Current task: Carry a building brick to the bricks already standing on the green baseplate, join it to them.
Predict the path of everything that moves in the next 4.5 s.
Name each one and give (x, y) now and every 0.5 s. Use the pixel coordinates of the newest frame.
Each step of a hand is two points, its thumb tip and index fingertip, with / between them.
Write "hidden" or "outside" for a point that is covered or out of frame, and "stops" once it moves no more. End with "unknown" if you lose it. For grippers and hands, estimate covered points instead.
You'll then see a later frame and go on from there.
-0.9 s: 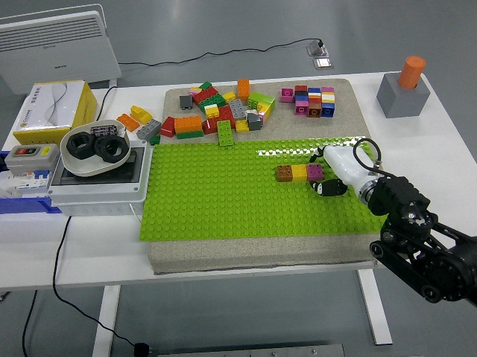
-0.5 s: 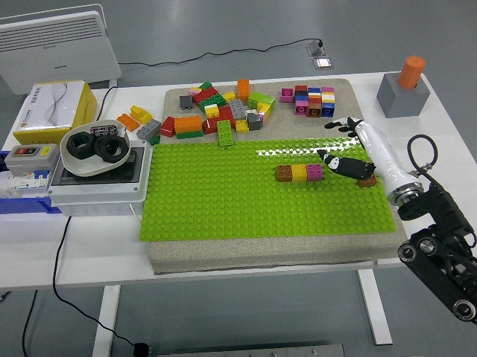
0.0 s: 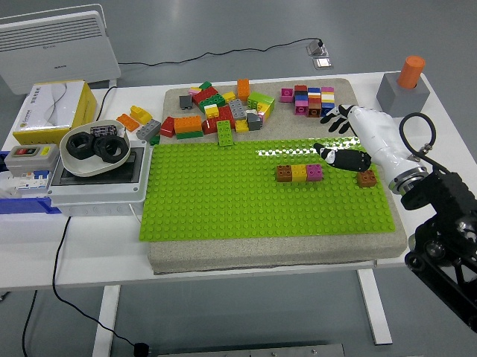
white and black robot hand: (315, 145)/(321, 122) (297, 188)/(305, 168) (303, 184)/(310, 169) (309, 183)/(315, 169) (311, 184)/(316, 170) (306, 173)/(310, 159) (309, 148)/(313, 136) (334, 136)/(335, 125) (347, 138)/(347, 128) (344, 143)/(344, 134)

